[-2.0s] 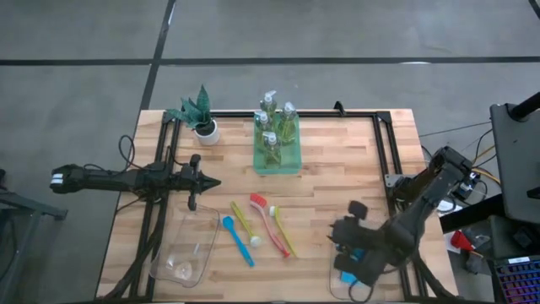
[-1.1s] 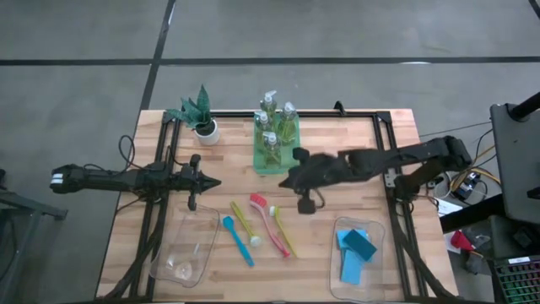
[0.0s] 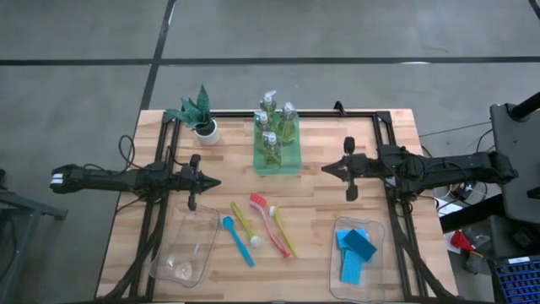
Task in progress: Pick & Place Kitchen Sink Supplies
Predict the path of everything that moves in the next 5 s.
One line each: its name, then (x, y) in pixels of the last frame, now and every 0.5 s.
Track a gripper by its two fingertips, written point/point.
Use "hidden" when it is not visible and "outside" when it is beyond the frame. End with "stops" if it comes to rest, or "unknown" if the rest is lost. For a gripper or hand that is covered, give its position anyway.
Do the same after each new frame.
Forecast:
robot's left gripper: (220, 183)/(220, 183) (220, 183)/(220, 183) (220, 183)/(220, 183) (220, 183)/(220, 183) (220, 183)/(220, 183) (220, 181)/(220, 181) (214, 164)/(214, 165) (231, 165)/(230, 176) (259, 186)/(257, 200) (278, 198)/(275, 212) (286, 208)/(282, 219)
robot's right gripper: (321, 168)/(321, 168) (326, 173)/(326, 173) (332, 180)/(332, 180) stops

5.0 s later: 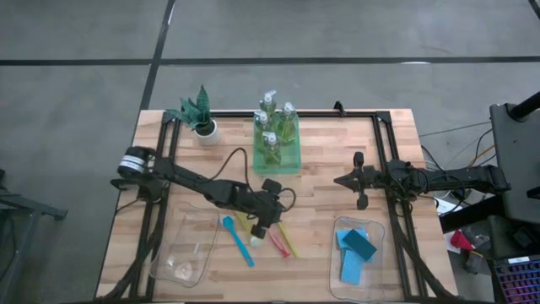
yellow dish brush: (283, 231) (282, 231) (281, 230) (282, 224) (266, 219) (226, 229) (193, 234) (185, 231) (189, 236) (193, 243) (197, 248)
robot's left gripper: (286, 208)/(282, 219) (283, 218)/(279, 227) (283, 222)/(281, 226) (283, 221)/(283, 222) (263, 212)/(263, 213) (212, 232)/(212, 232) (185, 243)/(185, 243) (180, 237)/(180, 238) (186, 250)/(187, 251) (190, 255)/(191, 256) (187, 255)/(189, 257)

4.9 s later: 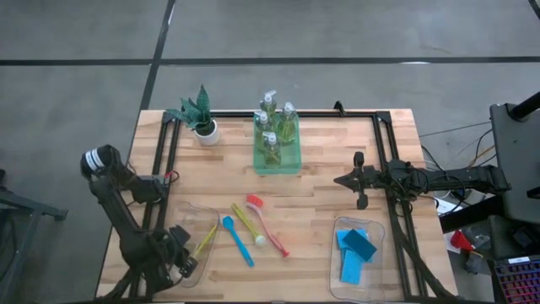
red dish brush: (266, 225) (266, 225) (266, 225) (266, 225) (266, 225) (266, 225) (266, 225) (267, 223) (275, 217) stops
blue dish brush: (238, 241) (238, 241) (238, 241) (238, 241) (238, 241) (238, 241) (238, 241) (238, 244) (241, 258) (242, 264) (242, 264)
robot's left gripper: (188, 256)/(190, 258) (200, 238)/(201, 241) (226, 209)/(228, 225) (252, 206)/(251, 222) (261, 220)/(257, 234) (260, 223)/(256, 237) (259, 224)/(256, 234) (258, 226)/(256, 235) (259, 228)/(258, 230) (266, 221)/(266, 223) (262, 220)/(261, 224)

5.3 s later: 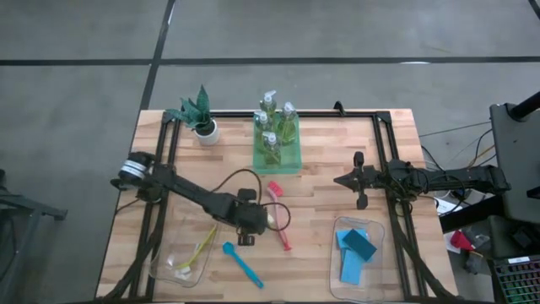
yellow dish brush: (250, 222) (250, 222) (251, 215) (239, 212) (205, 223) (191, 235) (190, 239) stops
robot's left gripper: (259, 214)/(259, 224) (258, 216)/(257, 222) (259, 216)/(259, 217) (252, 203)/(252, 203) (204, 219)/(204, 220) (198, 233)/(199, 233) (196, 233)/(196, 234) (194, 231)/(198, 235) (206, 214)/(208, 219) (226, 184)/(228, 192) (263, 190)/(263, 201)

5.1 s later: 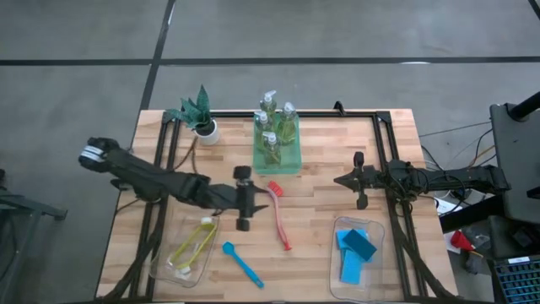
red dish brush: (278, 215) (278, 215) (278, 215) (278, 215) (278, 217) (276, 216) (258, 215) (232, 225) (203, 228) (191, 233) (190, 238)
robot's left gripper: (268, 191)/(268, 203) (283, 202)/(280, 212) (283, 206)/(276, 213) (282, 206)/(276, 211) (278, 212)/(277, 213) (277, 212)/(276, 214) (257, 212)/(256, 213) (225, 226)/(225, 228) (193, 235)/(194, 237) (184, 243)/(185, 245) (188, 249)/(189, 250)

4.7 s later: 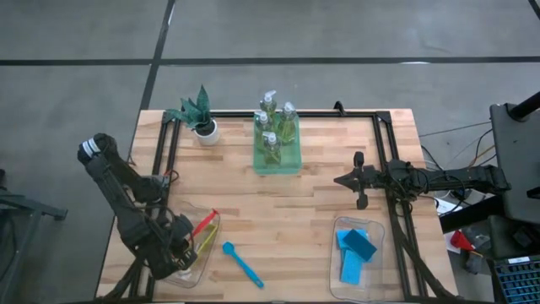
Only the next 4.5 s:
blue dish brush: (242, 264) (242, 264) (242, 264) (242, 264) (242, 264) (242, 264) (242, 264) (241, 259) (237, 247) (233, 235)
robot's left gripper: (187, 248)/(189, 250) (187, 252)/(187, 253) (183, 249)/(185, 251) (188, 245)/(190, 248) (208, 223)/(213, 232) (238, 230)/(239, 243) (242, 247)/(239, 259) (241, 254)/(238, 263) (244, 251)/(243, 253) (242, 237)/(242, 239)

